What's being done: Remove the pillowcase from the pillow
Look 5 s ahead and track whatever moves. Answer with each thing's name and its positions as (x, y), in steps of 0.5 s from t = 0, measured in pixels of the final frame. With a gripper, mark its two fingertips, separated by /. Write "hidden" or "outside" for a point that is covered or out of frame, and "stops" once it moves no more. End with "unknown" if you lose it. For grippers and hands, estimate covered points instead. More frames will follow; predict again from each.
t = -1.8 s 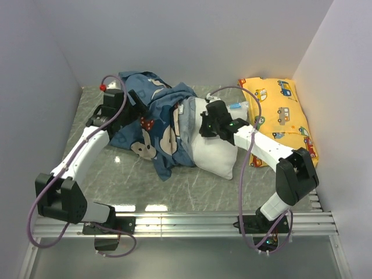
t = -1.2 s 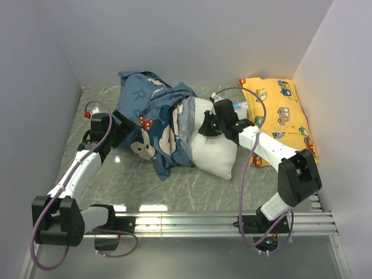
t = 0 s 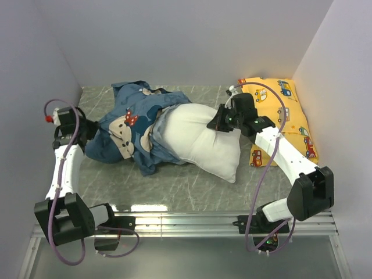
blue cartoon pillowcase: (138, 128) (137, 129) (137, 130) (137, 128) (144, 118) (148, 113) (146, 116) (140, 118) (139, 112) (147, 100) (155, 99)
white pillow: (181, 134) (180, 140) (179, 144) (179, 141) (184, 135) (189, 133) (187, 134) (184, 134) (184, 127) (182, 128) (189, 135)
robot's left gripper: (97, 125)/(97, 125) (102, 127)/(102, 127) (103, 127)/(103, 127) (105, 122)/(105, 122) (106, 97)/(121, 86) (118, 125)/(130, 112) (120, 106)/(120, 106) (75, 87)/(75, 87) (105, 94)/(109, 90) (117, 97)/(134, 86) (145, 122)/(154, 115)
robot's right gripper: (210, 126)/(210, 126) (198, 132)/(209, 131) (175, 158)/(192, 147) (180, 159)/(182, 158) (186, 122)/(186, 122) (185, 128)/(185, 128) (190, 129)/(190, 129) (204, 119)/(204, 119) (199, 111)/(200, 111) (200, 123)/(206, 124) (206, 101)/(221, 104)

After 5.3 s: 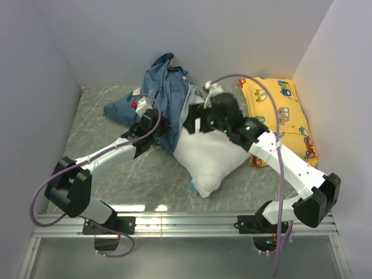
blue cartoon pillowcase: (158, 103) (157, 106) (148, 112) (142, 119) (139, 120) (139, 120) (144, 124) (148, 132) (150, 132) (151, 126) (150, 123)
white pillow: (199, 138) (202, 139) (196, 136) (191, 135) (190, 138) (191, 139) (198, 140) (207, 142) (211, 140) (212, 136) (212, 134)
robot's left gripper: (169, 122)/(169, 122) (164, 125)/(164, 125) (138, 117)/(138, 117) (119, 120)/(119, 120) (125, 128)/(125, 128) (124, 127)/(124, 127) (124, 128)/(124, 128) (119, 131)/(120, 129) (109, 133)/(119, 121) (114, 142)/(122, 134) (105, 129)/(105, 129)
robot's right gripper: (185, 124)/(201, 120) (188, 141)/(191, 140) (197, 133)/(197, 133) (206, 131)/(206, 131) (172, 133)/(190, 124) (153, 143)/(166, 131) (177, 134)/(177, 134) (185, 135)/(185, 135) (189, 127)/(189, 127) (188, 117)/(188, 117) (190, 119)/(190, 119)

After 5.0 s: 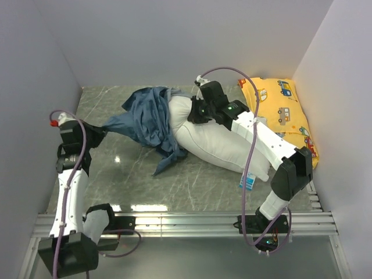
blue cartoon pillowcase: (150, 123) (155, 118) (159, 121) (158, 123) (157, 124) (148, 125) (140, 128) stops
white pillow: (212, 134) (220, 134) (220, 134) (219, 134) (219, 134) (217, 135) (215, 136) (214, 135) stops
robot's left gripper: (104, 129)/(104, 129) (80, 138)/(80, 138) (99, 117)/(111, 108) (129, 115)/(143, 113) (140, 116)/(142, 115) (115, 117)/(115, 117) (86, 123)/(86, 123) (109, 117)/(123, 109) (124, 118)/(140, 115) (133, 120)/(147, 119) (153, 142)/(169, 140)
robot's right gripper: (190, 119)/(190, 119) (209, 111)/(209, 111) (208, 113)/(208, 113) (207, 114)/(207, 114) (206, 115)/(206, 115) (206, 115)/(206, 115) (205, 118)/(205, 118) (207, 116)/(207, 116) stops

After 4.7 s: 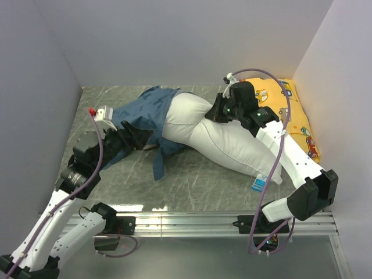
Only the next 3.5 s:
blue cartoon pillowcase: (140, 127) (136, 128) (132, 128) (127, 129) (129, 131) (131, 132) (130, 135) (127, 139)
white pillow: (213, 134) (210, 136) (208, 137) (205, 138) (206, 133) (207, 130) (202, 134) (193, 142)
robot's left gripper: (139, 130)/(153, 130) (150, 139)/(164, 134) (129, 126)/(129, 126) (101, 119)/(101, 119) (91, 123)/(91, 123) (84, 129)/(84, 129) (92, 133)/(93, 132) (94, 127)/(108, 118)
robot's right gripper: (207, 116)/(207, 116) (205, 117)/(205, 117) (203, 118)/(203, 118) (202, 124)/(202, 124) (206, 109)/(206, 109) (216, 92)/(216, 92) (190, 116)/(190, 116) (179, 119)/(189, 120)

